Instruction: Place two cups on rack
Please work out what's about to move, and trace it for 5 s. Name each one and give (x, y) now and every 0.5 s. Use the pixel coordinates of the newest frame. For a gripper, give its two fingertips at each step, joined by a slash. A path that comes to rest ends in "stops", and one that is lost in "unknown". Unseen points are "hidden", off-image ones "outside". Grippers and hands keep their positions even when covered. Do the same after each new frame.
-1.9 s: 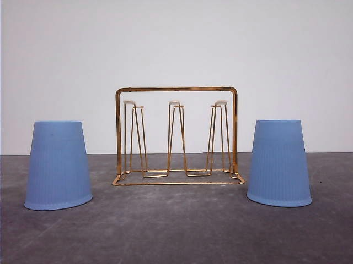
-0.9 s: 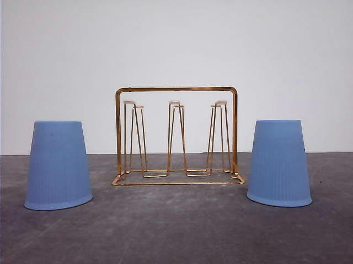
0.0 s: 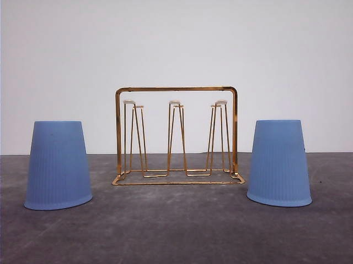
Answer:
blue ribbed plastic cup: (58, 166) (58, 166) (58, 166) (58, 166) (77, 126) (95, 87) (110, 49) (126, 104) (127, 130) stops
blue ribbed plastic cup: (279, 163) (279, 163) (279, 163) (279, 163) (279, 163) (279, 163) (279, 163) (279, 163) (279, 163) (280, 163) (274, 145)
robot's left gripper: outside outside outside/(32, 77) (35, 98)/(70, 82) (60, 164)/(94, 154) (87, 147)/(106, 141) (118, 37)/(135, 29) (127, 104)/(152, 99) (126, 109)/(153, 103) (83, 34)/(112, 23) (14, 85)/(51, 78)
robot's right gripper: outside (330, 57)/(331, 57) (310, 90)/(339, 101) (301, 85)/(339, 99) (299, 84)/(336, 98) (299, 84)/(336, 98) (299, 84)/(336, 98) (299, 84)/(336, 98) (291, 79)/(327, 93) (254, 111)/(287, 122) (250, 155)/(268, 160)

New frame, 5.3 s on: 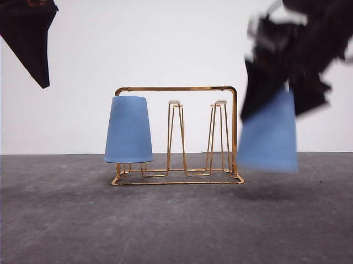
blue ribbed plastic cup: (269, 131) (241, 56) (227, 105) (226, 131) stops
robot's left gripper: (9, 99)/(47, 92) (17, 96)/(54, 89) (18, 95)/(56, 88) (16, 93)/(54, 86) outside/(15, 88) outside outside outside outside outside outside
robot's right gripper: (242, 130)/(259, 136) (219, 34)/(233, 42) (200, 112)/(224, 118) (206, 77)/(231, 86) (315, 58)/(352, 64) outside outside stops

